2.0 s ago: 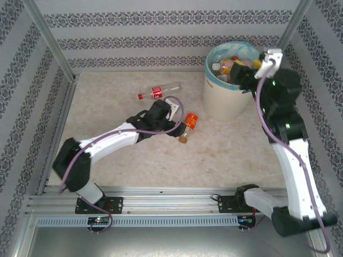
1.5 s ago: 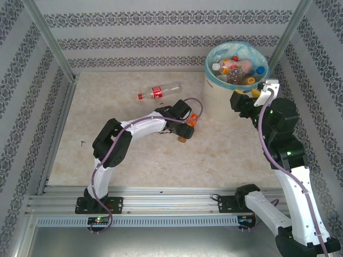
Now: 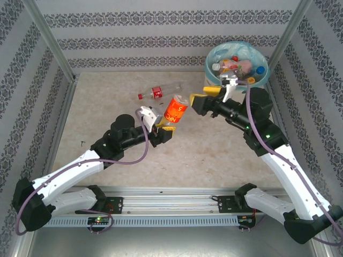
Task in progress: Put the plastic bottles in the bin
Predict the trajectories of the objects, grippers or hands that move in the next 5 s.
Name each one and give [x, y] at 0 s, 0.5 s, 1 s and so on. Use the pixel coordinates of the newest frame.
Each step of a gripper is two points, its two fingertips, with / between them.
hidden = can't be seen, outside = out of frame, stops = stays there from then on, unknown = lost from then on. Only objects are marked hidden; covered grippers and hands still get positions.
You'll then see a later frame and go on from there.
orange-label plastic bottle: [174, 112] [175, 110] [177, 107] [210, 86] [243, 65] [244, 65] [244, 65] [244, 65] [244, 57] [248, 54] [245, 60]
robot's left gripper: [169, 120]/[175, 128] [171, 122]/[176, 130] [163, 114]/[176, 131] [152, 108]/[168, 123] [163, 107]/[180, 118] [164, 113]/[180, 122] [162, 113]/[178, 123] [161, 114]/[178, 123] [161, 113]/[177, 123] [160, 114]/[177, 124] [158, 112]/[176, 121]
robot's right gripper: [191, 95]/[204, 89] [168, 110]/[176, 100] [170, 106]/[177, 99] [226, 52]/[241, 48] [242, 49]/[256, 48] [244, 54]/[258, 54] [241, 60]/[253, 59] [239, 63]/[251, 62] [235, 66]/[253, 66] [242, 54]/[257, 56] [246, 30]/[260, 33]

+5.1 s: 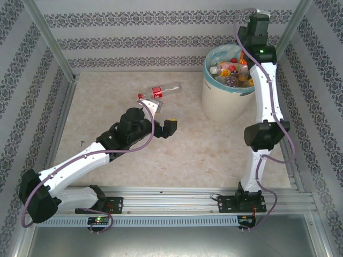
orange-label plastic bottle: [244, 62] [245, 71] [244, 75] [243, 74] [242, 71] stops
clear cola bottle with red label: [161, 91] [161, 91] [161, 91] [161, 91] [161, 91] [161, 91] [161, 91] [163, 88] [165, 86] [166, 87] [167, 88]
robot's left gripper: [158, 112]/[176, 120] [159, 113]/[177, 121] [161, 114]/[178, 123] [161, 115]/[178, 124] [156, 107]/[174, 115] [149, 83]/[166, 86] [148, 90]/[162, 94] [150, 92]/[162, 96] [152, 99]/[160, 103] [153, 104]/[157, 105] [148, 89]/[152, 91]
robot's right gripper: [246, 32]/[258, 35] [252, 51]/[260, 54] [244, 72]/[250, 74] [240, 67]/[252, 70] [238, 66]/[250, 69] [215, 84]/[229, 83] [194, 101]/[206, 98] [188, 102]/[199, 99] [186, 102]/[198, 99] [186, 102]/[199, 99] [200, 79]/[217, 75]

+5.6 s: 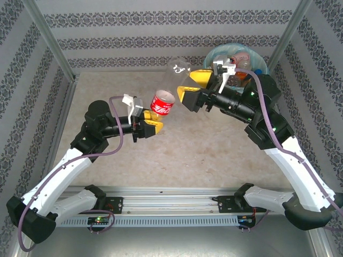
orange-label plastic bottle: [242, 70] [242, 70] [242, 70] [242, 70] [242, 70] [242, 70] [239, 70] [237, 70] [235, 70] stops
clear cola bottle with red label: [169, 90] [175, 99] [219, 64] [254, 57] [257, 57] [262, 55] [254, 63] [253, 62] [250, 63] stops
robot's left gripper: [162, 119]/[163, 124] [166, 125]/[167, 131] [155, 107]/[163, 127] [152, 104]/[162, 123] [151, 103]/[162, 122] [151, 104]/[162, 122] [150, 104]/[162, 122] [152, 105]/[164, 122] [153, 106]/[165, 123] [155, 106]/[166, 122] [157, 105]/[169, 121]
robot's right gripper: [179, 88]/[190, 76] [172, 87]/[178, 80] [208, 57]/[223, 53] [258, 28]/[275, 28] [267, 44]/[281, 46] [269, 37]/[283, 40] [258, 43]/[271, 46] [258, 40]/[278, 46] [257, 46]/[270, 49] [258, 46]/[275, 52] [256, 62]/[269, 67]

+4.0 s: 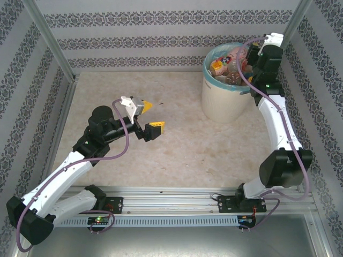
orange-label plastic bottle: [235, 70] [234, 69] [234, 69] [233, 69] [232, 69] [231, 68] [226, 71] [227, 69] stops
clear cola bottle with red label: [250, 63] [250, 64] [249, 65] [249, 65] [248, 65] [247, 64] [239, 61] [238, 58] stops
pink-label plastic bottle: [227, 61] [227, 61] [227, 60] [226, 60] [226, 59] [225, 58] [217, 55] [215, 54] stops
robot's right gripper: [257, 45]/[270, 49] [258, 45]/[275, 51] [256, 62]/[269, 67] [250, 61]/[264, 66] [250, 67]/[267, 73] [251, 71]/[265, 76] [236, 73]/[250, 79] [242, 66]/[258, 72] [242, 67]/[254, 72] [244, 65]/[254, 69] [251, 60]/[261, 63]

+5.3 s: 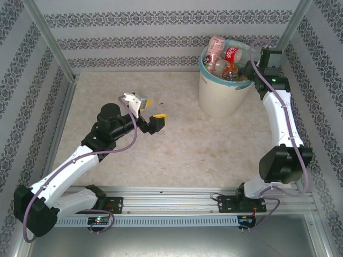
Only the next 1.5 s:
robot's left gripper: [152, 102]/[166, 115] [133, 95]/[153, 102] [98, 114]/[118, 115] [102, 125]/[120, 125]
robot's right gripper: [249, 67]/[258, 70] [259, 68]/[272, 73] [230, 126]/[246, 127] [222, 126]/[238, 125]

